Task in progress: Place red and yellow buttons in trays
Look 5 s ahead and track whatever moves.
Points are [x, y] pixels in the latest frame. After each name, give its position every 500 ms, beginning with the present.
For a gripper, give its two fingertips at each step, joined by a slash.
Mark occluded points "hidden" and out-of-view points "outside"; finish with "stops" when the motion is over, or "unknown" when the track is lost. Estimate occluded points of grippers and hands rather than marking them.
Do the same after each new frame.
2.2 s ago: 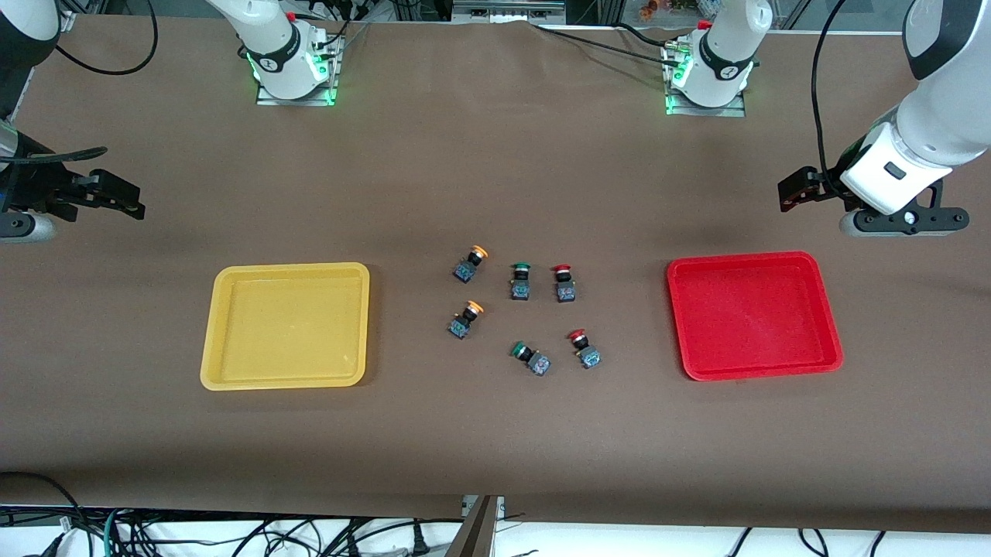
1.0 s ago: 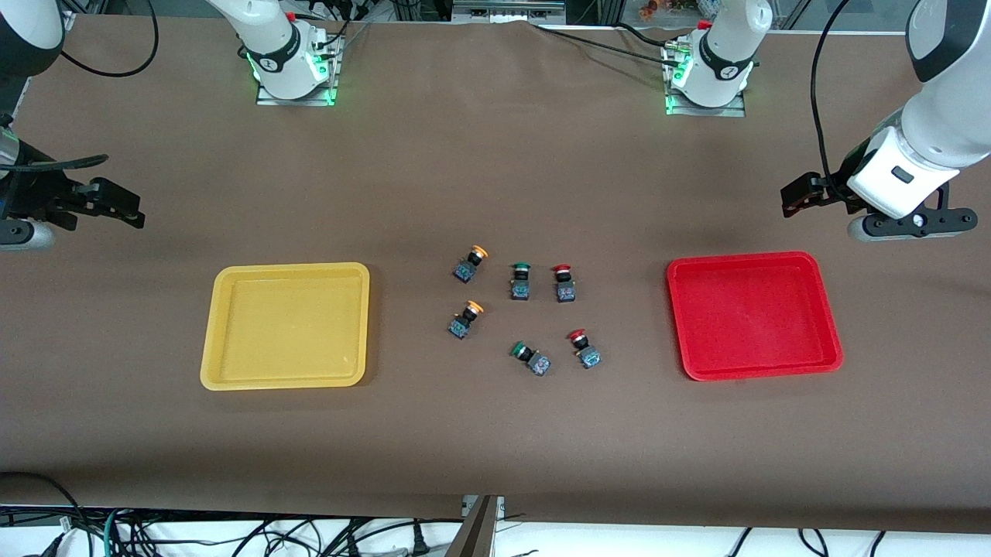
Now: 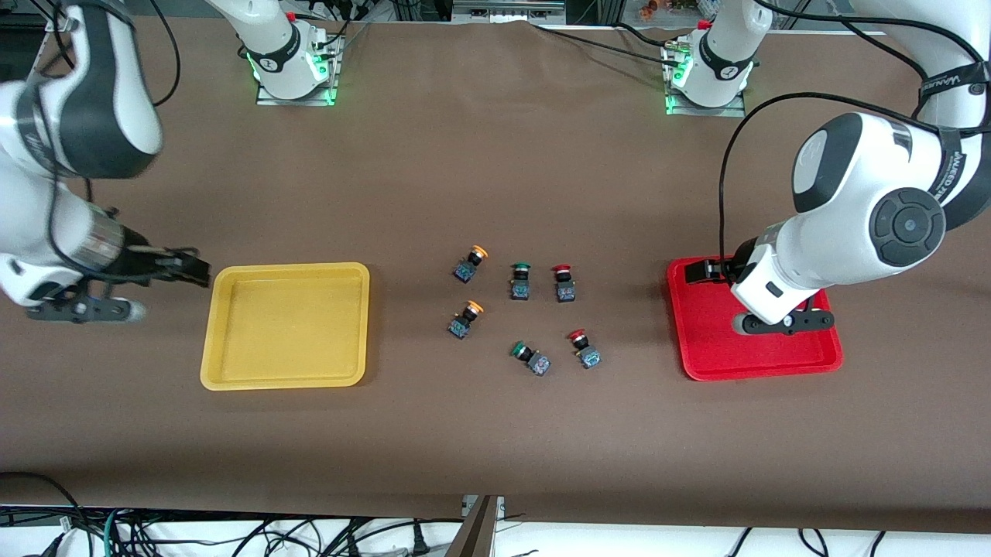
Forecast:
yellow-capped push button: [469, 263] [469, 263] [469, 263] [469, 263] [469, 263] [469, 263] [469, 263] [459, 270] [382, 296] [292, 319] [247, 328]
red-capped push button: [585, 348] [585, 348] [585, 348] [585, 348] [587, 348] [610, 344] [702, 334] [723, 324] [718, 318] stops
robot's left gripper: [691, 278]/[742, 275] [614, 329]/[657, 313] [580, 356]/[616, 336] [568, 359]/[603, 342] [577, 359]/[597, 349] [597, 356]/[613, 348] [697, 340]/[716, 336] [723, 324]/[741, 322] [707, 326]/[739, 324] [673, 316]/[716, 309] [570, 289]/[612, 280]
robot's right gripper: [152, 281]/[206, 283] [261, 300]/[307, 312] [323, 288]/[365, 305] [393, 261]/[428, 284] [429, 258]/[460, 282] [445, 253]/[477, 275] [453, 253]/[479, 270] [458, 264]/[472, 273] [378, 290]/[395, 297] [274, 318]/[292, 321] [236, 327]/[254, 327]

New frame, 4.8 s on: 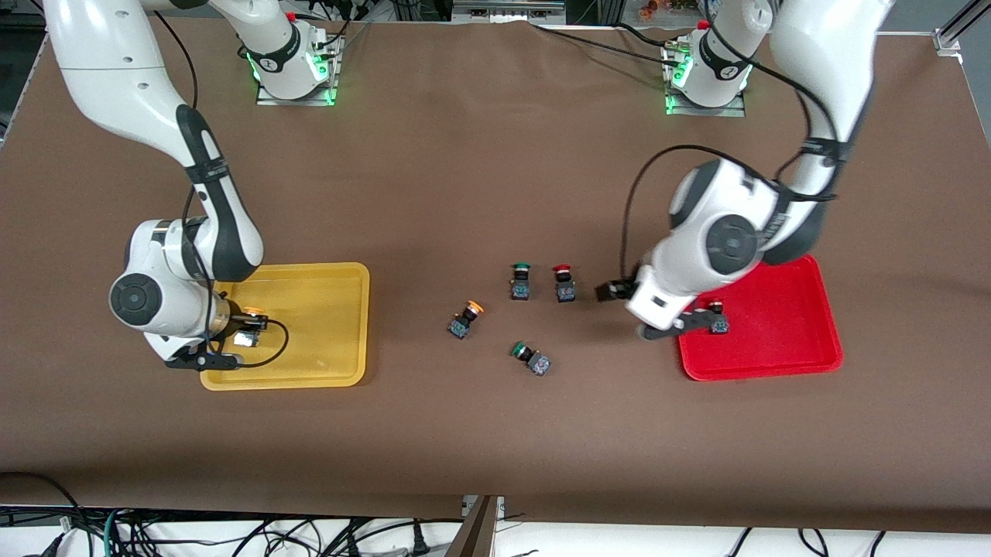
yellow-capped push button: [465, 319] [465, 319] [465, 319] [465, 319] [465, 319] [465, 319] [464, 319] [454, 319] [395, 319] [336, 320] [296, 319]
red-capped push button: [565, 283] [565, 283] [565, 283] [568, 286] [571, 289] [635, 293] [749, 305] [762, 313] [759, 315] stops
robot's left gripper: [608, 297]/[651, 287] [560, 293]/[601, 286] [549, 288]/[588, 282] [550, 287]/[581, 283] [563, 295]/[580, 292] [626, 299]/[645, 296] [742, 307]/[762, 307] [749, 317]/[767, 317] [745, 320]/[768, 321] [790, 322]/[835, 324] [830, 266]/[887, 269]
robot's right gripper: [243, 326]/[261, 326] [241, 326]/[258, 326] [227, 330]/[259, 330] [244, 332]/[288, 338] [352, 318]/[389, 339] [419, 316]/[450, 341] [441, 309]/[473, 330] [450, 317]/[467, 328] [393, 331]/[411, 338] [294, 333]/[314, 335] [285, 322]/[304, 322]

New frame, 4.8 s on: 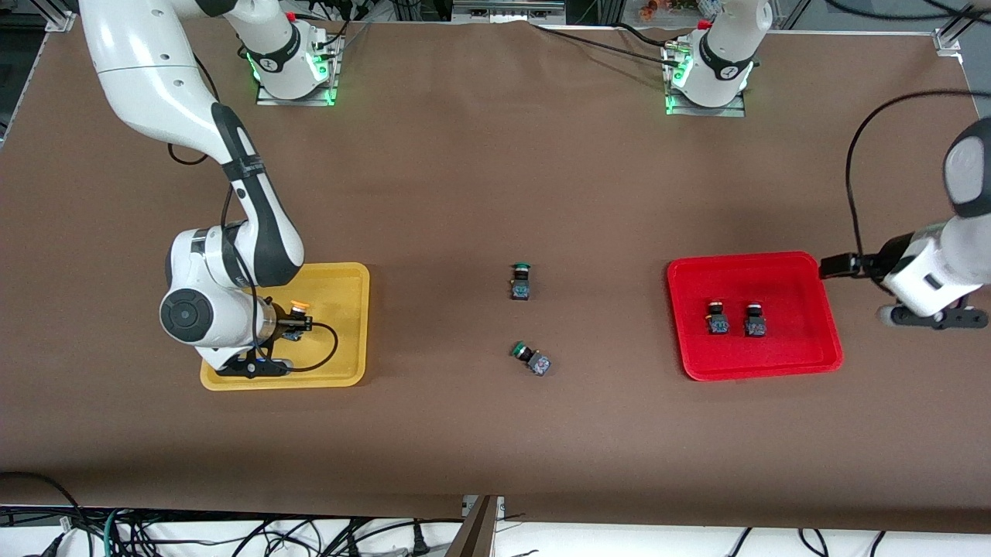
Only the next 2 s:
robot's left gripper: [823, 272]/[876, 274] [847, 265]/[911, 269] [853, 252]/[917, 255] [845, 220]/[906, 221] [828, 209]/[887, 210]
robot's right gripper: [284, 325]/[303, 325] [286, 320]/[312, 320] [221, 322]/[269, 318] [146, 290]/[202, 283] [113, 230]/[174, 221]

